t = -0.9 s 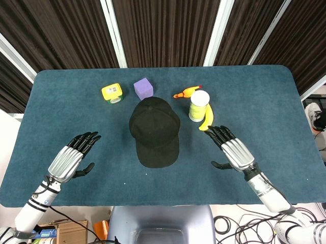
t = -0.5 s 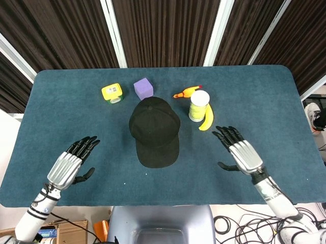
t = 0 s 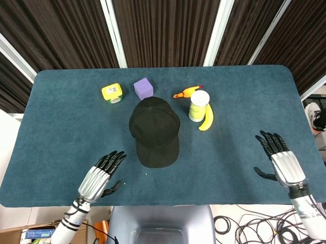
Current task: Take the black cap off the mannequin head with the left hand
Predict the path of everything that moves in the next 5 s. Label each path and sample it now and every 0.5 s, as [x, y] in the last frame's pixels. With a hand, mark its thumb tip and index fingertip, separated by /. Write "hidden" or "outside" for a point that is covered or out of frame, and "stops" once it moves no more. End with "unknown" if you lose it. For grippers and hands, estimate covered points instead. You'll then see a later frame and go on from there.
black cap: [155, 131] [155, 131] [155, 131] [152, 130] [148, 128] [146, 125] [138, 110] [114, 92] [82, 114] [77, 135] [79, 147]
left robot hand: [121, 181]/[126, 155] [141, 172]/[148, 151] [155, 168]/[163, 154] [154, 163]/[162, 155] [151, 161]/[159, 155] [146, 154]/[154, 149] [127, 136]/[136, 132] [105, 117]/[113, 112] [80, 134]/[86, 129] [85, 151]/[90, 144] [90, 178]/[92, 157]
right robot hand: [254, 168]/[255, 136] [261, 167]/[263, 134] [266, 167]/[269, 134] [267, 169]/[269, 136] [265, 171]/[267, 138] [265, 171]/[266, 139] [265, 172]/[266, 140] [266, 171]/[267, 140] [263, 173]/[263, 141] stops

